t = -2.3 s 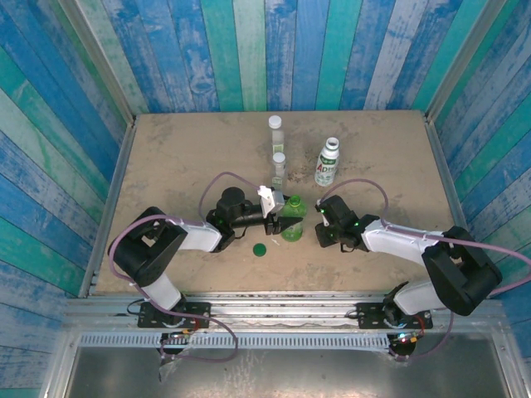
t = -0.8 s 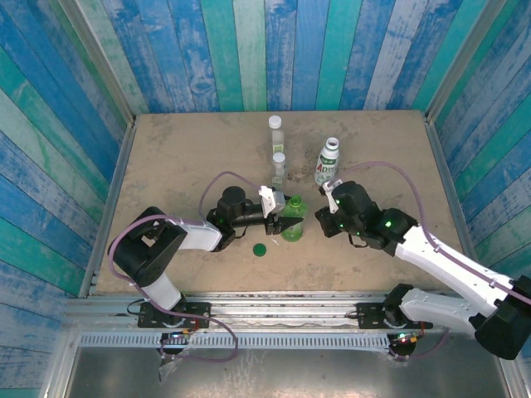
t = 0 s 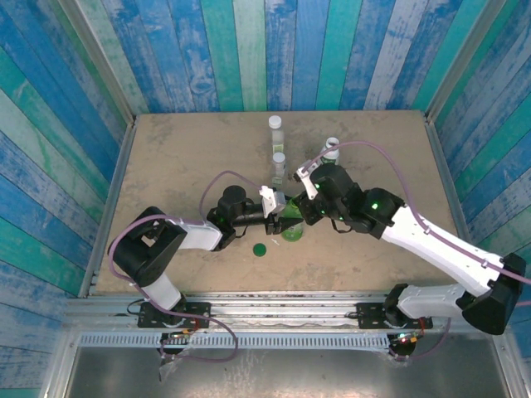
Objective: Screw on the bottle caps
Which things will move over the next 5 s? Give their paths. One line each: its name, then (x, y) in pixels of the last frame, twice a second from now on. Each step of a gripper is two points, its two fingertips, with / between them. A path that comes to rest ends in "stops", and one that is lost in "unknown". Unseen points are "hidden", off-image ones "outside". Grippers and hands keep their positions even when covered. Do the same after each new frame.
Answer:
robot's right gripper: (295, 201)/(303, 196) (292, 201)/(299, 195) (291, 201)/(298, 195) (292, 199)/(300, 194) (292, 203)/(304, 196) (299, 197)/(312, 191) (299, 196)/(304, 193) (299, 197)/(301, 196) (302, 209)/(305, 208) (296, 195)/(301, 193) (295, 212)/(298, 211)

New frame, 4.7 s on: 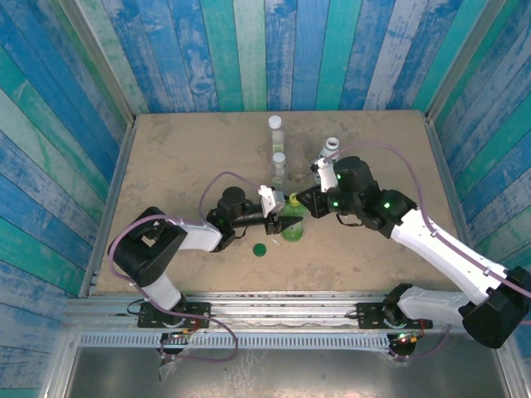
green plastic bottle: (293, 219) (293, 219) (293, 219) (292, 221) (289, 222) (287, 223) (285, 222) (282, 217) (281, 218) (281, 221) (282, 223)
yellow bottle cap: (295, 199) (295, 200) (295, 201) (294, 203) (292, 204) (291, 207) (290, 209) hidden (293, 212) hidden hidden
robot's left gripper: (297, 201)/(302, 218) (297, 202)/(302, 219) (298, 203)/(302, 220) (298, 204)/(302, 221) (295, 206)/(299, 223) (292, 208)/(296, 226) (292, 209)/(295, 228) (285, 199)/(293, 217) (286, 203)/(292, 222) (288, 208)/(293, 228) (288, 210)/(292, 229)
robot's right gripper: (297, 198)/(300, 196) (298, 204)/(304, 201) (294, 196)/(297, 195) (295, 215)/(297, 214) (300, 212)/(311, 196) (295, 218)/(295, 197) (291, 217)/(290, 208) (286, 205)/(293, 200) (293, 212)/(305, 192) (290, 220)/(288, 202) (291, 219)/(290, 210)

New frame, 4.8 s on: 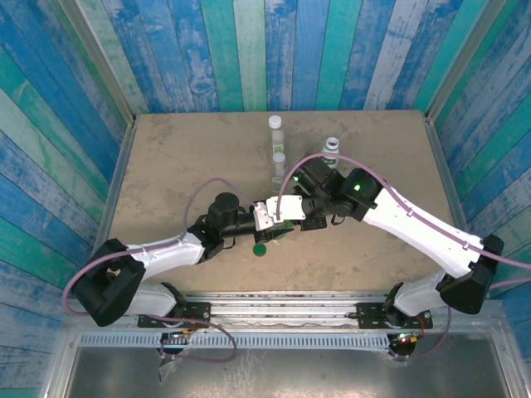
green plastic bottle: (281, 221) (283, 225) (284, 229) (286, 231) (286, 230) (286, 229) (289, 210) (290, 203) (289, 218) (288, 220) (290, 201)
yellow bottle cap: hidden hidden hidden (290, 220) (289, 218) (289, 217) (292, 194) (293, 186) (290, 203) (290, 204) (292, 184)
robot's left gripper: (288, 209)/(292, 229) (286, 209)/(291, 228) (286, 210)/(291, 229) (293, 221)/(293, 241) (294, 222)/(293, 242) (294, 219)/(293, 240) (291, 185)/(300, 202) (286, 181)/(296, 197) (296, 203)/(297, 223) (296, 209)/(296, 229) (293, 181)/(301, 198)
robot's right gripper: (291, 219)/(290, 210) (287, 216)/(293, 209) (289, 224)/(302, 208) (287, 235)/(289, 216) (285, 231)/(286, 217) (284, 228)/(285, 218) (287, 188)/(295, 183) (289, 194)/(302, 183) (290, 212)/(298, 197) (287, 213)/(291, 204) (288, 186)/(296, 180)

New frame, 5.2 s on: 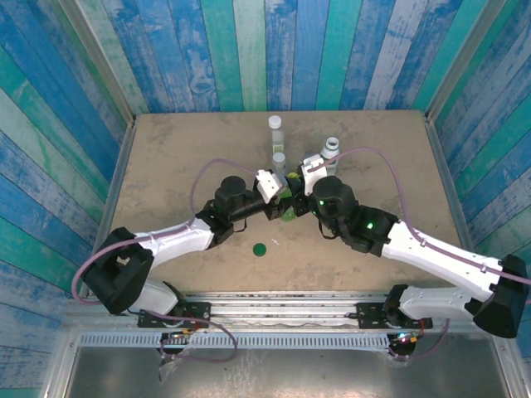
green plastic bottle: (290, 197) (290, 199) (283, 213) (283, 214) (284, 215) (284, 215) (283, 217) (282, 218) (280, 214) stops
yellow bottle cap: (293, 178) (293, 183) (294, 206) (293, 208) (293, 208) (294, 209) (293, 211) (293, 213) (292, 209) (289, 205) (286, 203)
robot's left gripper: (290, 179)/(300, 194) (292, 183)/(299, 200) (294, 201)/(296, 221) (293, 205)/(295, 225) (291, 199)/(295, 219) (290, 201)/(293, 220) (293, 209)/(294, 228) (292, 211)/(293, 230) (286, 206)/(289, 225) (286, 201)/(290, 220) (287, 197)/(291, 216)
robot's right gripper: (288, 180)/(297, 177) (296, 205)/(309, 189) (296, 220)/(300, 200) (291, 214)/(291, 205) (289, 206)/(294, 198) (288, 207)/(301, 195) (295, 218)/(297, 201) (294, 220)/(294, 210) (291, 213)/(298, 209) (296, 213)/(308, 204) (300, 228)/(308, 210)

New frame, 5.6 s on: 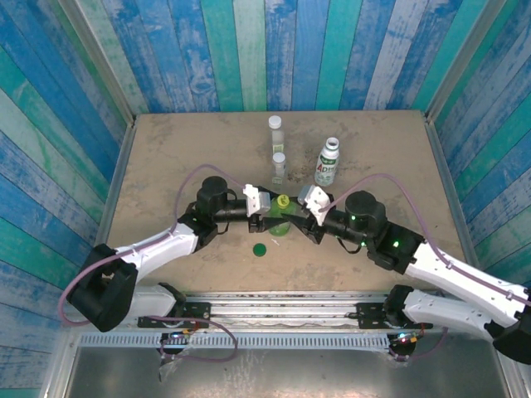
green plastic bottle: (281, 216) (284, 216) (283, 214) (267, 199) (238, 173) (236, 166) stops
yellow bottle cap: (283, 201) (287, 201) (287, 199) (266, 182) (236, 154) (232, 146) (229, 142) stops
white labelled bottle: (327, 163) (327, 163) (327, 163) (327, 163) (327, 163) (327, 163) (327, 163) (327, 163) (327, 163) (327, 163) (320, 177)
robot's left gripper: (287, 200)/(289, 220) (290, 204)/(291, 224) (281, 188)/(290, 220) (227, 184)/(252, 202) (213, 190)/(240, 201) (216, 193)/(242, 203) (222, 193)/(247, 205) (260, 195)/(279, 217) (266, 194)/(283, 217) stops
robot's right gripper: (283, 215)/(289, 201) (283, 210)/(288, 201) (286, 202)/(292, 194) (263, 187)/(268, 181) (230, 153)/(236, 147) (225, 145)/(233, 139) (224, 145)/(242, 132) (292, 142)/(320, 132) (322, 140)/(346, 135) (325, 142)/(338, 140) (324, 143)/(335, 140)

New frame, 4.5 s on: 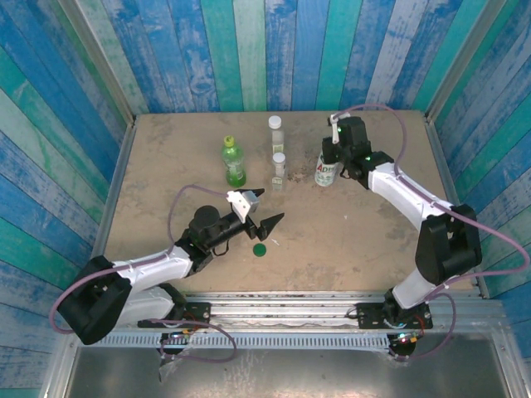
white labelled bottle: (327, 163) (320, 177) (313, 191) (300, 211) (292, 217) (287, 222) (285, 220) (274, 210) (268, 206) (265, 204) (264, 205)
robot's left gripper: (265, 191)/(283, 214) (264, 191)/(282, 213) (269, 190)/(287, 212) (281, 186)/(297, 210) (287, 195)/(297, 218) (290, 202)/(295, 223) (292, 205)/(295, 220) (276, 195)/(283, 208) (265, 189)/(274, 199) stops
robot's right gripper: (325, 142)/(338, 140) (324, 143)/(335, 140) (321, 157)/(331, 153) (296, 194)/(302, 185) (288, 209)/(291, 198) (284, 213)/(284, 202) (284, 213)/(285, 196) (284, 240)/(290, 216) (272, 270)/(277, 249) (258, 257)/(263, 242) (257, 257)/(261, 246)

